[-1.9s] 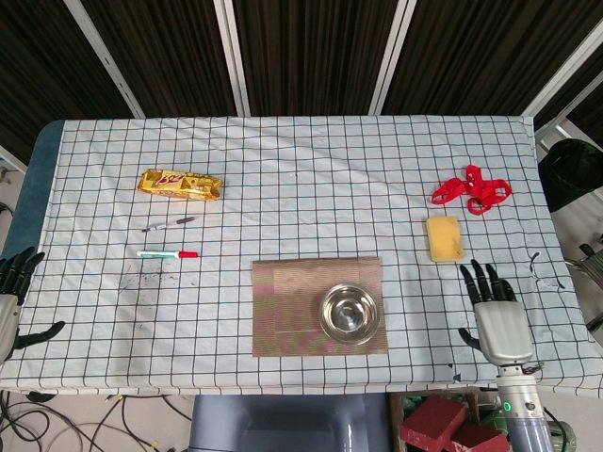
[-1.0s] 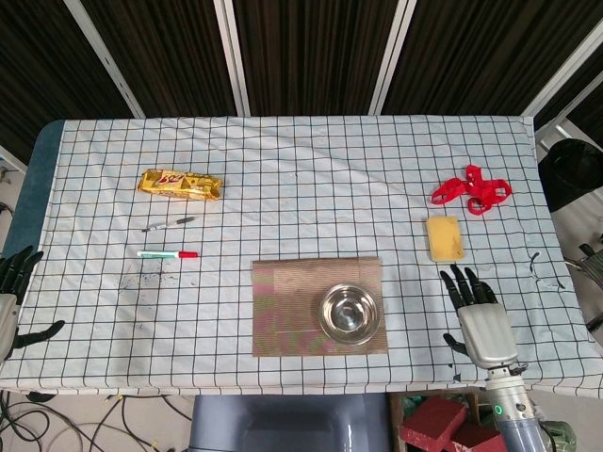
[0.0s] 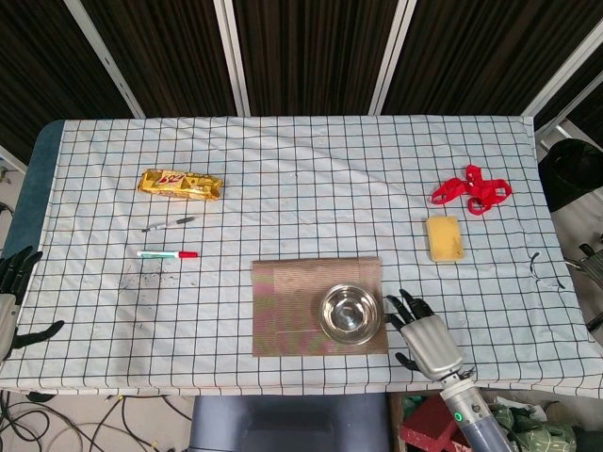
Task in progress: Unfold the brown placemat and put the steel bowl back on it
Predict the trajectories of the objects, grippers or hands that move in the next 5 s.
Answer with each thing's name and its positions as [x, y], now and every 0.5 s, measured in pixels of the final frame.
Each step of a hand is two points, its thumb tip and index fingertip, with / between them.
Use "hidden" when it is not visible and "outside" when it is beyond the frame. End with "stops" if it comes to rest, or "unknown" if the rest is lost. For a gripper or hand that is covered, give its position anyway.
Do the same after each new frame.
steel bowl: [350, 315] [350, 315] [356, 317] [374, 298] [456, 282] [470, 299] stops
right robot hand: [398, 355]/[387, 316] [365, 356]/[354, 320] [360, 345]/[351, 321] [383, 320]/[375, 306] [461, 311]/[458, 294] [470, 328]/[473, 294] [433, 346]/[424, 295] [389, 354]/[369, 305] [375, 351]/[356, 303] [374, 352]/[355, 306] [373, 353]/[356, 308]

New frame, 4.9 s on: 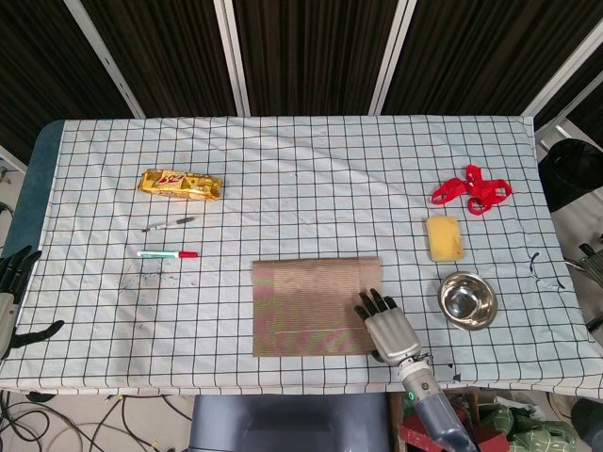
brown placemat: [318, 307] [318, 306] [312, 301] [310, 299] [310, 299] [311, 301] [310, 306] [308, 310] [310, 303] [313, 282] [313, 271]
right robot hand: [373, 353]/[356, 308] [371, 351]/[355, 308] [366, 340]/[352, 310] [367, 334]/[356, 307] [367, 328]/[358, 305] [365, 327]/[359, 311] [357, 329]/[354, 318] [350, 314]/[348, 303] [354, 258]/[357, 245] [368, 226]/[374, 211] [365, 231]/[380, 191]

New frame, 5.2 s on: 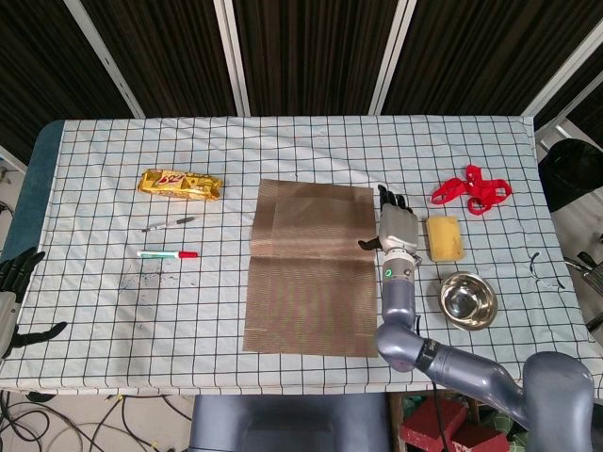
left robot hand: [66, 324]/[44, 253] [66, 326]/[47, 255] [76, 333]/[70, 264] [139, 336]/[166, 279] [212, 336]/[236, 307] [247, 337]/[267, 320] [256, 338]/[276, 321] [258, 338]/[279, 321] [261, 338]/[282, 321] [268, 336]/[280, 326] [264, 334]/[274, 324]
right robot hand: [360, 243]/[380, 186] [390, 297]/[394, 239] [482, 332]/[498, 267] [495, 330]/[516, 264] stops

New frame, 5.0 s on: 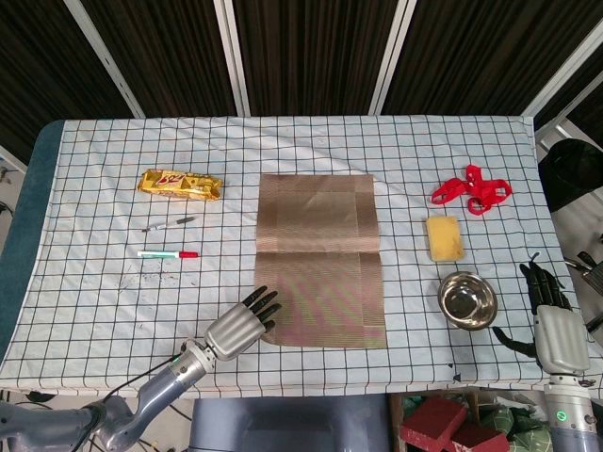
brown placemat: [319, 263] [317, 265] [313, 273] [304, 292] [285, 309] [259, 304] [257, 282] [259, 271] [256, 267] stops
green marker with red cap: [168, 254] [168, 254] [168, 254] [168, 254] [168, 254] [168, 253] [169, 246] [170, 239] stops
left robot hand: [264, 334]/[274, 324] [261, 336]/[271, 326] [259, 347]/[270, 337] [249, 366]/[261, 357] [209, 366]/[221, 355] [167, 319]/[178, 306] [185, 271]/[194, 258] [198, 238]/[207, 225] [188, 232]/[195, 203] [136, 261]/[140, 206] [91, 304]/[83, 239]
right robot hand: [495, 329]/[521, 265] [495, 329]/[521, 265] [497, 328]/[524, 264] [500, 326]/[529, 263] [498, 327]/[526, 263] [493, 328]/[518, 264] [492, 328]/[517, 264] [491, 328]/[517, 264] [491, 329]/[516, 266] [492, 330]/[515, 265] [484, 323]/[498, 255]

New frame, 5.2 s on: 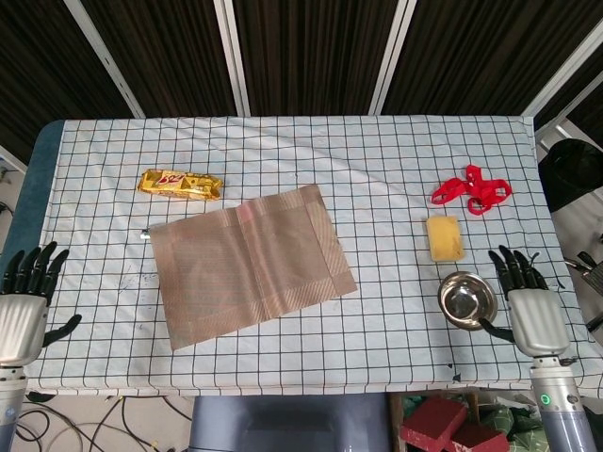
brown placemat: [252, 266] [252, 266] [252, 266] [252, 266] [252, 266] [252, 266] [252, 266] [251, 266] [251, 266] [253, 271] [268, 283]
left robot hand: [79, 317]/[67, 251] [81, 312]/[66, 247] [80, 307]/[62, 242] [78, 304]/[57, 238] [75, 302]/[53, 235] [76, 301]/[53, 234] [77, 302]/[53, 234] [78, 303]/[55, 236] [79, 304]/[57, 236] [81, 306]/[59, 238] [84, 310]/[64, 243]
right robot hand: [481, 320]/[490, 251] [418, 302]/[397, 243] [377, 298]/[353, 244] [359, 297]/[334, 245] [350, 299]/[325, 250] [349, 299]/[325, 250] [347, 298]/[323, 252] [339, 294]/[321, 259] [339, 291]/[332, 276] [340, 300]/[336, 289] [356, 319]/[352, 308]

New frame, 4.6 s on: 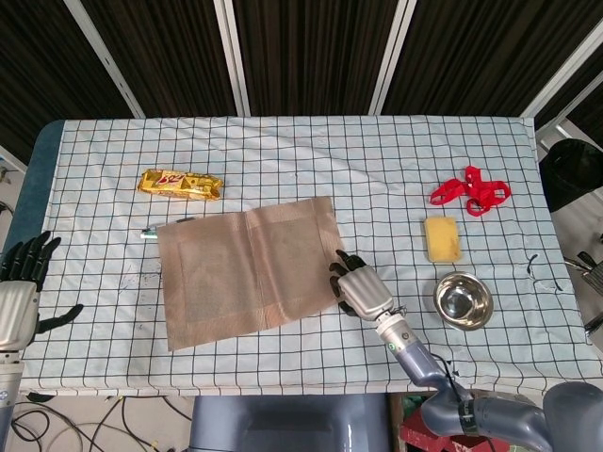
steel bowl: [464, 300] [464, 300] [464, 300] [464, 300] [464, 300] [464, 300] [464, 300] [464, 300] [464, 298] [459, 293] [427, 285]
brown placemat: [253, 273] [273, 287] [272, 293] [273, 294] [278, 297] stops
left robot hand: [82, 307]/[59, 239] [85, 311]/[66, 244] [86, 313]/[68, 245] [87, 314]/[68, 246] [87, 314]/[69, 247] [87, 315]/[69, 247] [86, 314]/[68, 246] stops
right robot hand: [340, 303]/[336, 293] [362, 325]/[358, 314] [354, 345]/[350, 335] [354, 348]/[350, 337] [361, 349]/[358, 338] [373, 358]/[360, 314] [415, 342]/[412, 305] [445, 335]/[457, 298] [453, 328]/[459, 298] [449, 321]/[450, 296] [419, 315]/[418, 290]

